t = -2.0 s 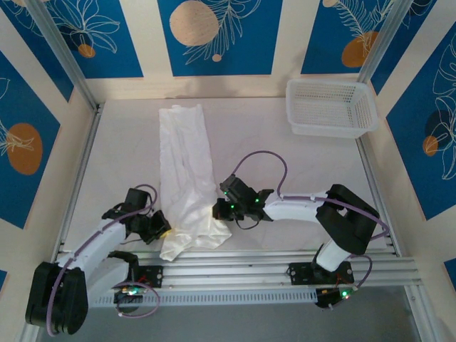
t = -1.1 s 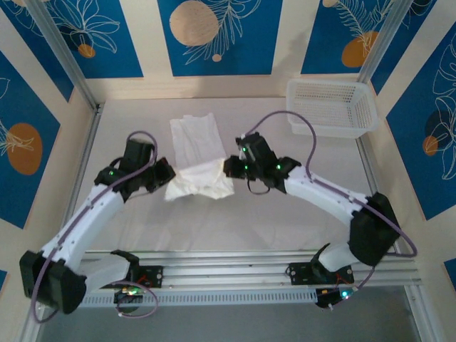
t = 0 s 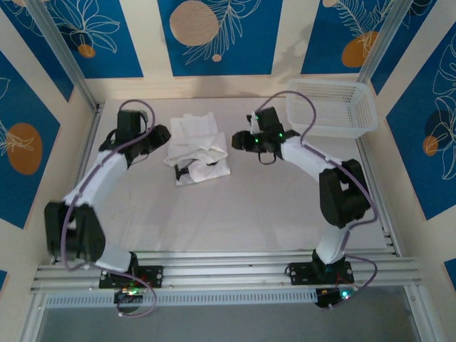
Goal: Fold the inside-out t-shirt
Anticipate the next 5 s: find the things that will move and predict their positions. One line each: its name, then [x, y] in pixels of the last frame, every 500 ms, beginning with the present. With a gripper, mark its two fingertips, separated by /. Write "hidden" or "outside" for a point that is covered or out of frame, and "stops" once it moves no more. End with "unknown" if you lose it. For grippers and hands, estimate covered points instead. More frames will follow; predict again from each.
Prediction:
white t-shirt with black print: [199, 149] [199, 149] [204, 170] [209, 190] [211, 199] stops
robot's left gripper: [159, 141]/[168, 135] [175, 177]/[184, 172] [183, 183]/[183, 183] [175, 221]/[185, 216] [164, 215]/[180, 208] [171, 214]/[181, 209] [177, 210]/[181, 207] [184, 165]/[184, 165] [172, 157]/[180, 152] [163, 162]/[175, 155] [189, 180]/[189, 180]
robot's right gripper: [233, 142]/[244, 144] [225, 165]/[233, 167] [227, 176]/[227, 176] [242, 218]/[251, 219] [239, 202]/[248, 206] [232, 202]/[234, 203] [233, 202]/[234, 203] [235, 170]/[235, 170] [231, 150]/[237, 153] [242, 162]/[247, 163] [224, 177]/[224, 177]

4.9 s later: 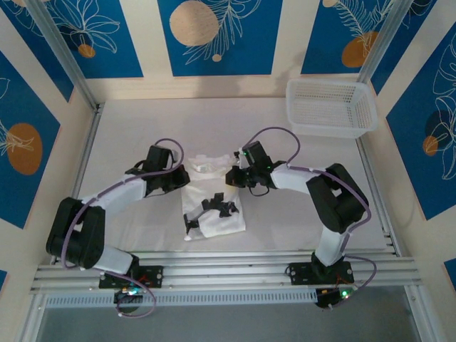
robot's left gripper: [187, 179]/[188, 179] [188, 161]/[189, 160] [171, 157]/[183, 151] [184, 165]/[195, 158] [190, 162]/[196, 157] [194, 159]/[194, 159] [184, 117]/[184, 117] [185, 202]/[186, 201] [186, 194]/[187, 194] [192, 178]/[192, 178] [182, 179]/[190, 176]
robot's right gripper: [227, 180]/[227, 180] [223, 159]/[223, 159] [235, 153]/[244, 155] [224, 158]/[232, 160] [221, 159]/[230, 162] [218, 162]/[219, 162] [216, 127]/[217, 127] [233, 209]/[234, 208] [240, 196]/[241, 196] [241, 183]/[242, 182] [237, 179]/[248, 179]

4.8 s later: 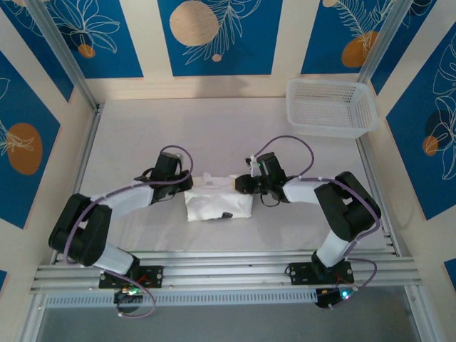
white t-shirt with black print: [219, 198] [219, 198] [219, 199] [219, 199] [178, 178] [152, 163] [142, 150] [131, 134] [131, 130] [130, 127] [131, 121]
robot's left gripper: [188, 181]/[189, 180] [184, 171]/[190, 169] [184, 211]/[192, 208] [168, 177]/[189, 175] [147, 192]/[168, 187] [158, 191]/[168, 184] [156, 163]/[160, 159] [141, 141]/[147, 136] [123, 150]/[128, 145] [119, 133]/[124, 129] [121, 121]/[125, 116]
robot's right gripper: [236, 183]/[240, 183] [234, 175]/[244, 173] [235, 193]/[245, 193] [241, 205]/[250, 208] [166, 181]/[174, 183] [212, 168]/[221, 170] [238, 180]/[247, 182] [245, 174]/[253, 177] [245, 174]/[253, 178] [249, 172]/[257, 176] [258, 167]/[267, 171]

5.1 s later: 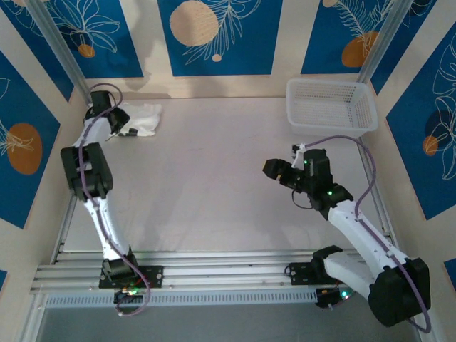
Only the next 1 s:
robot's left gripper: [120, 123]/[125, 118] [124, 148]/[143, 137] [120, 176]/[146, 171]
robot's right gripper: [264, 165]/[275, 170] [297, 159]/[316, 166] [292, 165]/[315, 167]

